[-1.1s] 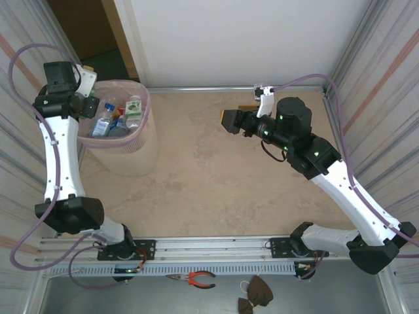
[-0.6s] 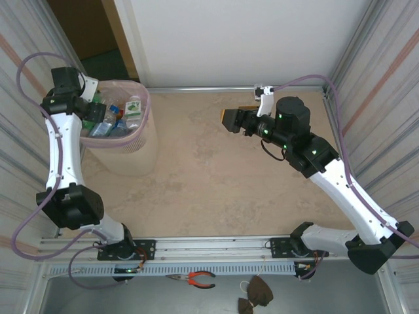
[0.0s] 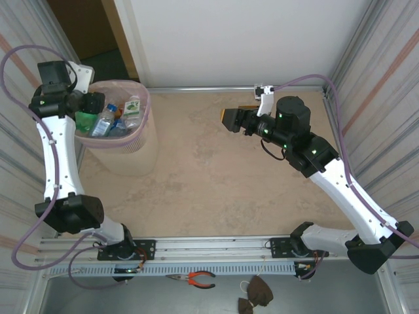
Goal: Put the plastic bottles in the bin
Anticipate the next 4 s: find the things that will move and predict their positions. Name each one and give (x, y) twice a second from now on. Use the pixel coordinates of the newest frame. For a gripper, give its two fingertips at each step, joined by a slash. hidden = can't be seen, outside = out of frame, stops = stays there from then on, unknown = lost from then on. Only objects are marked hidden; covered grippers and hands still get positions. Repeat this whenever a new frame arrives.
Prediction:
green plastic bottle: (86, 114) (86, 114) (86, 114) (86, 113) (86, 113) (86, 113) (88, 107) (92, 100) (94, 94)
cream bin with pink liner: (116, 127) (115, 127) (115, 127) (115, 127) (115, 127) (115, 127) (117, 120) (119, 112) (121, 105)
clear bottle with blue cap: (103, 122) (104, 122) (104, 122) (104, 122) (104, 122) (104, 122) (107, 115) (110, 106) (112, 99)
clear bottle with green and white label: (132, 113) (131, 113) (131, 113) (131, 113) (131, 113) (131, 113) (133, 105) (135, 96) (137, 88)
robot's left gripper: (77, 95)/(98, 100) (83, 102)/(93, 103) (83, 100)/(97, 100) (82, 111)/(105, 111) (102, 158)/(126, 155) (118, 175)/(137, 168) (126, 163)/(149, 162) (123, 150)/(145, 150) (134, 147)/(154, 150)
robot's right gripper: (223, 111)/(239, 108) (224, 112)/(240, 109) (225, 112)/(241, 110) (239, 112)/(260, 110) (270, 126)/(295, 128) (279, 151)/(304, 152) (291, 151)/(314, 155) (283, 148)/(304, 152) (280, 145)/(301, 148)

